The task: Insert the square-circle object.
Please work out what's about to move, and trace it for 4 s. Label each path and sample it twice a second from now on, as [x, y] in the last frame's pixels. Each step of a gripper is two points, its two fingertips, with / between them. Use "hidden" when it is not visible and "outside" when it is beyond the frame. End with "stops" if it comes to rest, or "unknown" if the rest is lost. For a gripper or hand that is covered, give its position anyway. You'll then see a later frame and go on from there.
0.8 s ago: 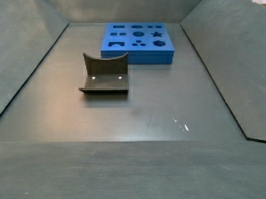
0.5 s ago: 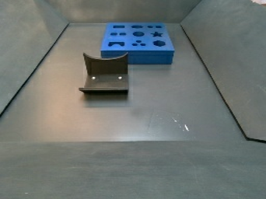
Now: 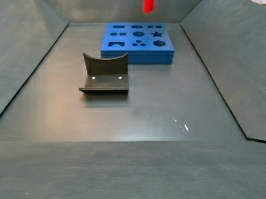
red two-pronged square-circle peg: [149, 3] [150, 4] [151, 5] [152, 5] [160, 11] [159, 13] [157, 16] [155, 21] [155, 25]
robot gripper: outside outside outside outside [164, 9]/[163, 7] [160, 10]/[160, 8] [157, 14]/[157, 13] [156, 20]/[155, 18] [156, 24]/[155, 22]

